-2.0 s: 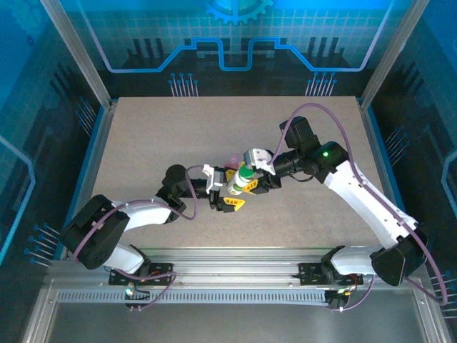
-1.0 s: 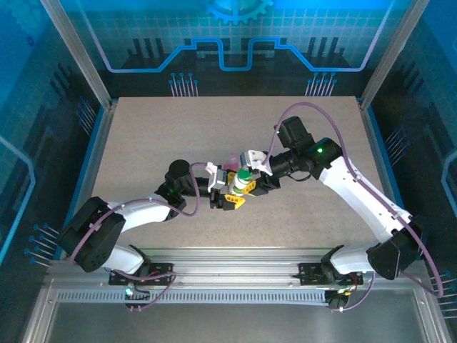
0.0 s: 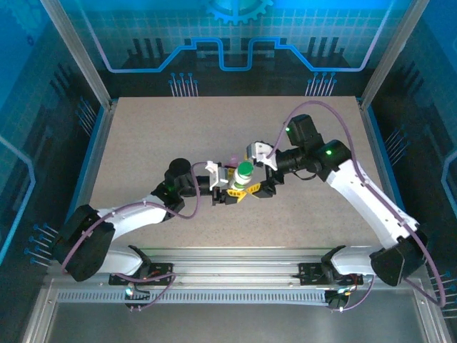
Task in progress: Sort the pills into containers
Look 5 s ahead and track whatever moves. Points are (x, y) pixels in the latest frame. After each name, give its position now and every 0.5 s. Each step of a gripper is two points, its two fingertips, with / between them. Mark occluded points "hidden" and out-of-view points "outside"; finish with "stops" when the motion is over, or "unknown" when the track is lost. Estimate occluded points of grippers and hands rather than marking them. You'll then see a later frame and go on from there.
white pill bottle with green cap: (242, 176) (238, 174) (233, 172) (229, 170) (227, 169) stops
robot's left gripper: (244, 179)/(245, 193) (228, 169)/(235, 179) (224, 176)/(230, 187) (215, 176)/(221, 186) (213, 178)/(218, 187) (211, 175)/(216, 184) (210, 173)/(215, 182) (209, 171)/(213, 180) (211, 172)/(214, 181) (210, 170)/(213, 180) (208, 166)/(210, 177)
robot's right gripper: (248, 189)/(246, 160) (260, 180)/(277, 158) (268, 177)/(290, 162) stops

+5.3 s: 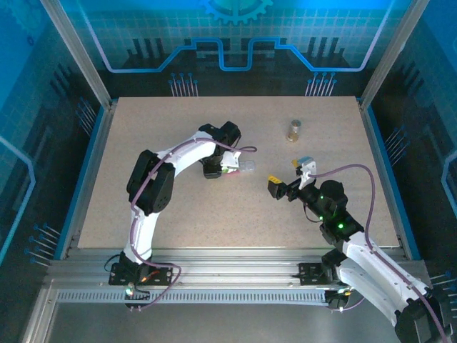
robot's left gripper: (209, 164)/(210, 175) (208, 164)/(207, 175) (209, 159)/(208, 171) (209, 155)/(208, 167) (211, 155)/(209, 167) (211, 155)/(208, 167) (208, 157)/(207, 168) (207, 162)/(208, 173) (207, 164)/(211, 175) (211, 166)/(217, 176) (225, 161)/(231, 172)
robot's right gripper: (270, 174)/(292, 162) (270, 175)/(292, 162) (270, 174)/(292, 162) (270, 174)/(292, 162) (270, 174)/(292, 162) (269, 174)/(291, 162) (268, 175)/(290, 162) (268, 175)/(289, 162) (266, 175)/(288, 163) (262, 178)/(282, 165) (259, 167)/(273, 151)

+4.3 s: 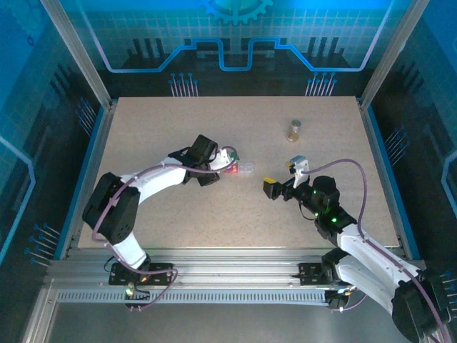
white pill bottle with green cap: (226, 162) (229, 168) (231, 175) (234, 181) (235, 185) (236, 187) (247, 175) (267, 161) (276, 156) stops
robot's left gripper: (208, 166)/(214, 176) (218, 165)/(226, 175) (232, 168)/(237, 181) (240, 182)/(241, 197) (241, 190)/(242, 204) (241, 188)/(242, 203) (239, 172)/(245, 200) (209, 153)/(230, 167) (197, 155)/(220, 163) (202, 153)/(225, 159) (224, 142)/(241, 142)
robot's right gripper: (265, 176)/(286, 164) (259, 174)/(277, 160) (255, 170)/(263, 149) (239, 197)/(240, 174) (232, 197)/(231, 182) (232, 196)/(231, 182) (235, 192)/(237, 178) (270, 154)/(282, 150) (270, 157)/(281, 156) (264, 153)/(284, 153) (280, 144)/(298, 145)

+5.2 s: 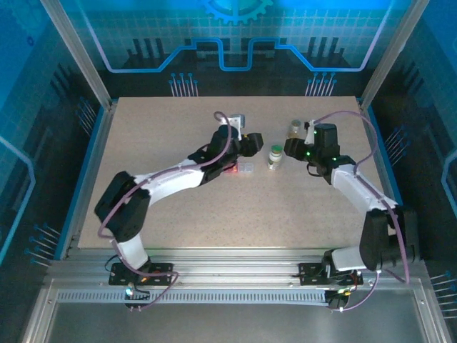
robot's left gripper: (247, 138)/(259, 137) (264, 148)/(272, 147) (265, 150)/(273, 149) (265, 149)/(273, 149) (259, 146)/(267, 145) (258, 149)/(266, 147) (257, 148)/(265, 147) (257, 148)/(265, 147) (259, 150)/(267, 149) (265, 155)/(272, 153) (269, 155)/(276, 153)
robot's right gripper: (287, 144)/(298, 146) (280, 149)/(287, 152) (281, 148)/(288, 150) (283, 141)/(291, 144) (280, 141)/(288, 144) (278, 147)/(286, 148) (278, 147)/(286, 148) (270, 151)/(277, 151) (277, 149)/(284, 151) (283, 151)/(290, 155) (284, 150)/(292, 156)

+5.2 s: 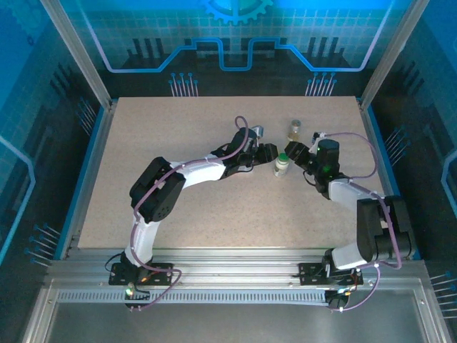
white pill bottle with green cap: (281, 164) (281, 164) (281, 164) (282, 164) (282, 163) (283, 163) (283, 164) (283, 164) (283, 161) (279, 149) (273, 134)
robot's left gripper: (269, 155)/(276, 153) (272, 155)/(279, 153) (273, 158)/(280, 157) (276, 158)/(280, 157) (277, 157)/(280, 157) (274, 157)/(281, 155) (242, 141)/(253, 139) (213, 156)/(229, 156) (208, 160)/(224, 159) (205, 158)/(221, 157) (207, 161)/(223, 160)
robot's right gripper: (287, 146)/(295, 151) (289, 153)/(296, 157) (286, 157)/(292, 161) (287, 158)/(290, 160) (287, 156)/(290, 158) (288, 157)/(297, 162) (280, 148)/(299, 150) (275, 161)/(292, 160) (278, 159)/(289, 158) (266, 123)/(277, 122) (263, 126)/(276, 124)

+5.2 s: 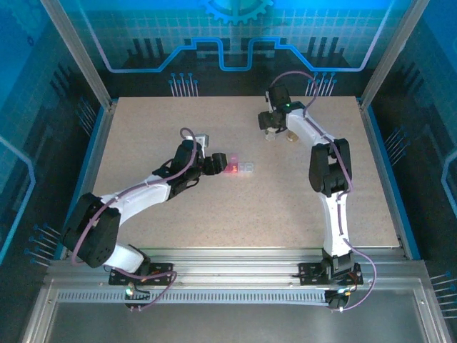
robot's left gripper: (207, 159)/(223, 159) (205, 150)/(220, 147) (214, 149)/(227, 147) (216, 153)/(229, 152) (219, 160)/(233, 159) (218, 162)/(232, 162) (217, 162)/(231, 162) (217, 165)/(231, 165) stops
robot's right gripper: (264, 123)/(280, 120) (263, 132)/(280, 130) (246, 164)/(261, 162) (243, 170)/(256, 168) (244, 169)/(255, 167) (244, 166)/(256, 165) (242, 160)/(253, 160) (242, 162)/(254, 162) (243, 162)/(254, 162) (242, 158)/(253, 158) (241, 157)/(253, 156)

